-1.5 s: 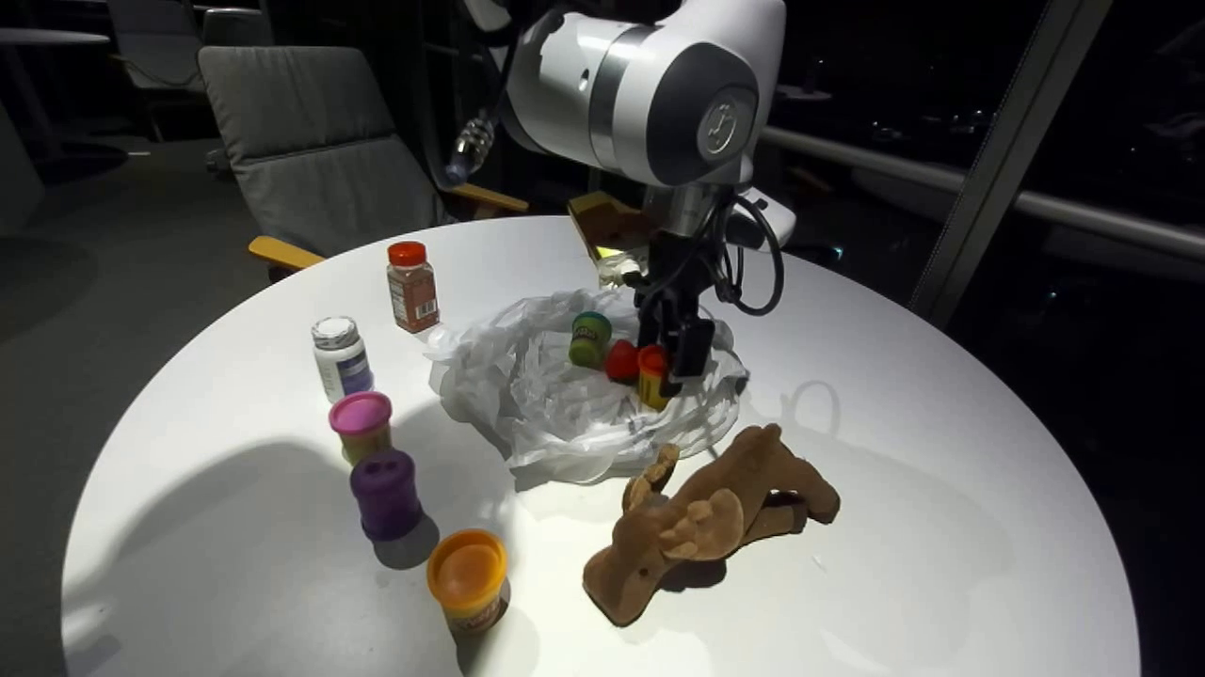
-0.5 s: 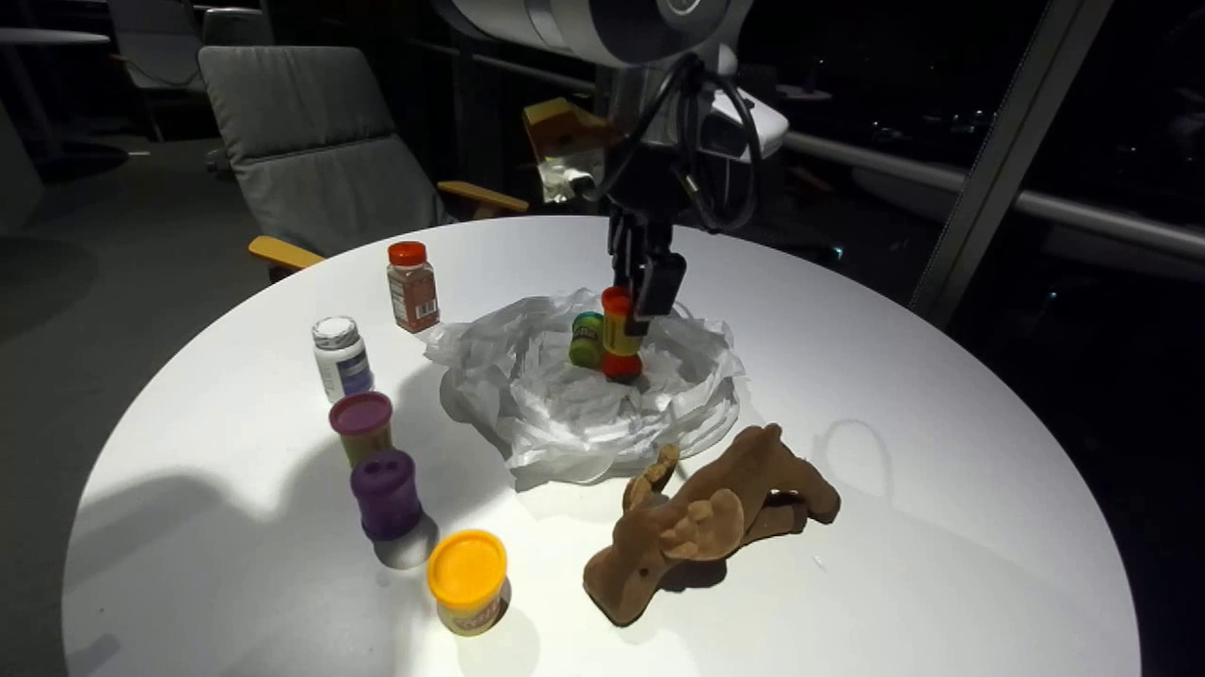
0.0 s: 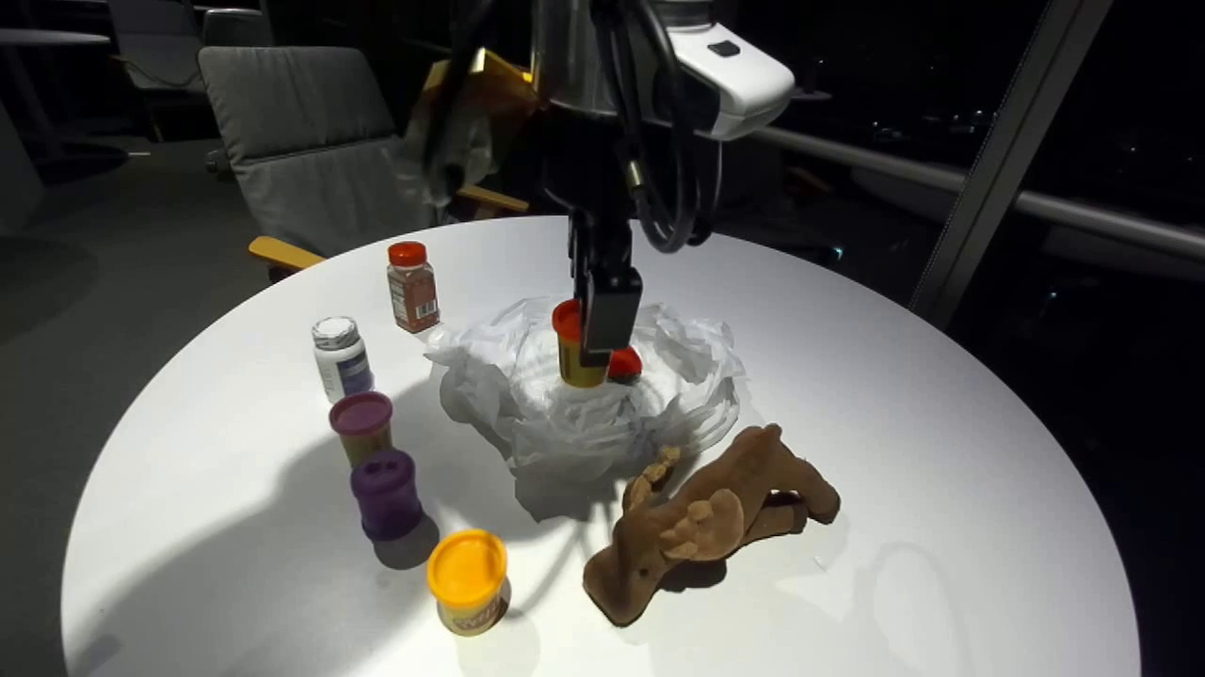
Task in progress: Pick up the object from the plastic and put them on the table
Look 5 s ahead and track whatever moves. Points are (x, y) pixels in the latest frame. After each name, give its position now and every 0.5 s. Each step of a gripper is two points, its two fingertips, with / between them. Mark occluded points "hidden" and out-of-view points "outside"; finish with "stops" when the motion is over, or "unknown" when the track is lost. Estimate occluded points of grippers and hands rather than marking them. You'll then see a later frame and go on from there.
yellow tub with red lid: (584, 344) (597, 442) (611, 540) (635, 622) (649, 642) stops
gripper: (597, 364)/(587, 323) (533, 509)/(542, 439) (586, 577)/(595, 500) outside/(651, 596) outside/(667, 567) (677, 490)/(660, 383) (584, 212)/(564, 165) (600, 305)/(582, 265) (626, 349)/(609, 309) (619, 367)/(603, 330) (620, 372)/(611, 351)

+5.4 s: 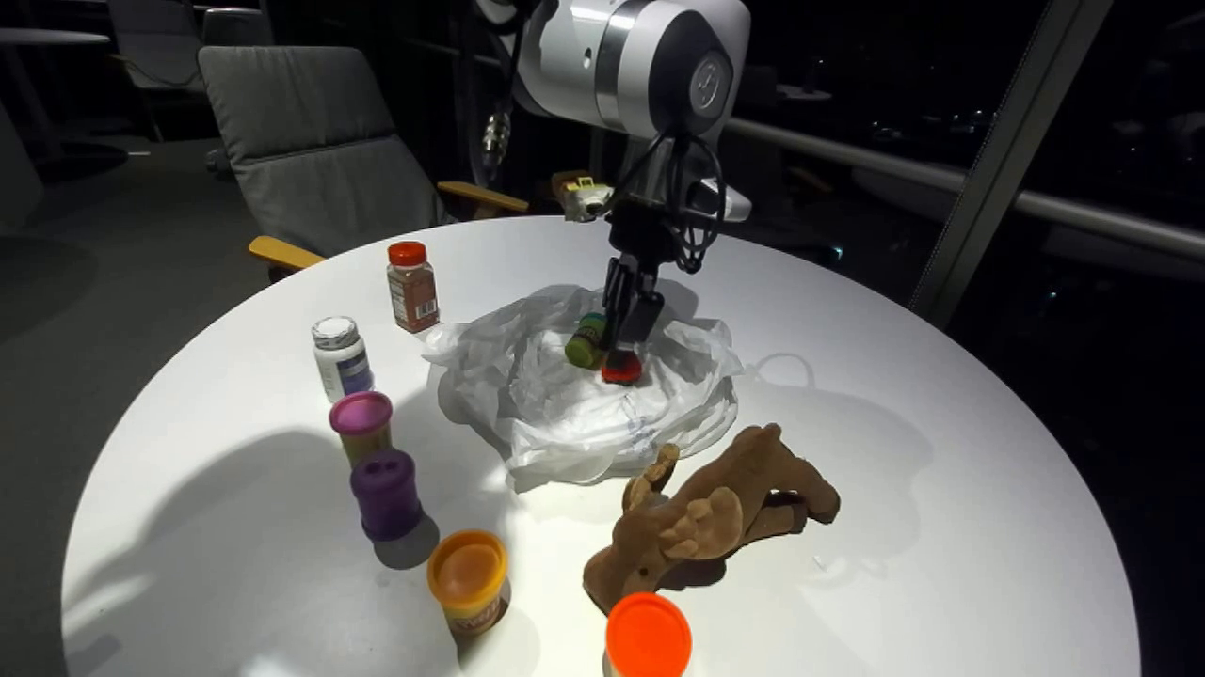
red toy strawberry: (621, 365) (623, 363) (566, 308) (497, 253) (376, 251) (353, 287) (377, 337) stops
gripper: (618, 369)/(611, 355) (620, 366)/(613, 352) (612, 310)/(604, 296) (492, 254)/(485, 241) (346, 244)/(335, 229) (360, 294)/(344, 278) (394, 310)/(367, 288) (467, 297)/(421, 268) (580, 327)/(524, 311) (609, 344)/(556, 329) (613, 345)/(580, 337)

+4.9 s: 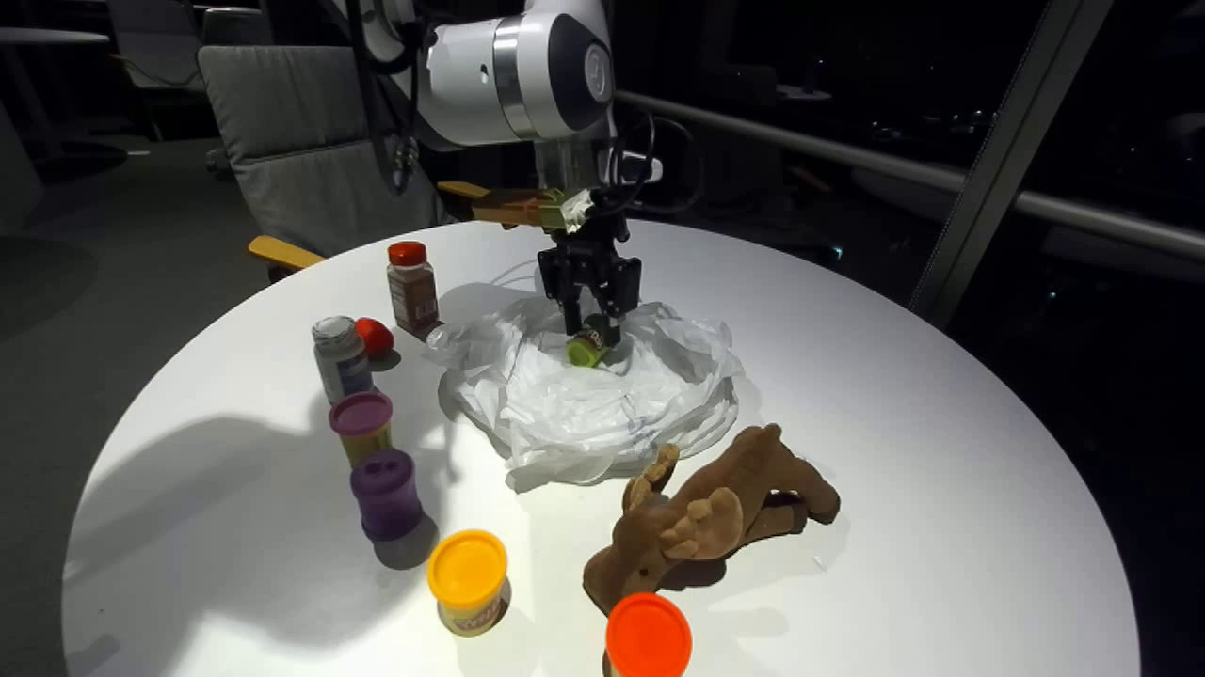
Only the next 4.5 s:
green Play-Doh tub: (591, 342) (596, 335) (562, 285) (468, 267) (347, 291) (324, 330) (302, 369) (309, 383) (305, 395) (305, 395)
gripper: (614, 344)/(577, 334) (610, 339)/(586, 333) (586, 275)/(563, 268) (480, 267)/(460, 257) (329, 299)/(317, 287) (197, 359)/(185, 342) (298, 388)/(281, 371) (320, 381)/(300, 365) (352, 363)/(309, 335) (286, 185)/(242, 170)

